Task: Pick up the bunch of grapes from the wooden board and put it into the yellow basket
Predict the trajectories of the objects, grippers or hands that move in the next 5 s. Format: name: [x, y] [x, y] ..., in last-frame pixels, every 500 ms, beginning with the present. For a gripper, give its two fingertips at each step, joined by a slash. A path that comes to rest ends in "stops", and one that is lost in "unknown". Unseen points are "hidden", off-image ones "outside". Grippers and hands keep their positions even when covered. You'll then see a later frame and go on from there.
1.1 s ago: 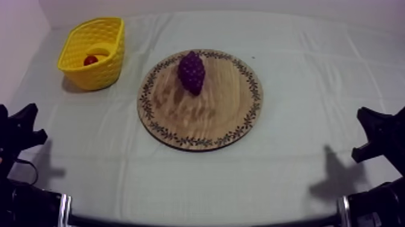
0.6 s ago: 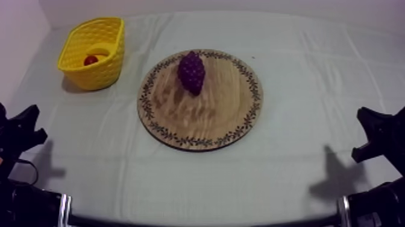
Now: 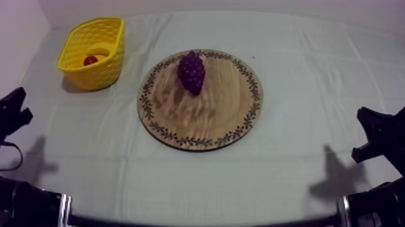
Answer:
purple grape bunch: [192, 73] [192, 73] [192, 73] [192, 73] [192, 73] [192, 73] [192, 73] [192, 73] [192, 73] [165, 66] [131, 57]
robot's left gripper: [25, 93]/[25, 93] [9, 39]/[9, 39] outside outside [177, 29]/[177, 29] [164, 37]/[197, 36] [160, 47]/[202, 48] [168, 67]/[208, 68] [173, 76]/[210, 78] [177, 72]/[203, 74] [141, 54]/[170, 54]

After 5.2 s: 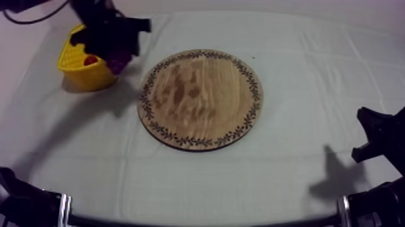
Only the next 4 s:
purple grape bunch: [117, 54] [68, 14] [78, 28] [84, 37] [95, 46] [96, 53] [93, 55] stops
robot's left gripper: [110, 56]/[139, 57] [66, 18]/[92, 15] [75, 35]/[99, 33] [82, 44]/[105, 42] [78, 42]/[109, 38] [73, 30]/[98, 25] [46, 8]/[48, 7] [14, 34]/[14, 34] [22, 97]/[22, 97]

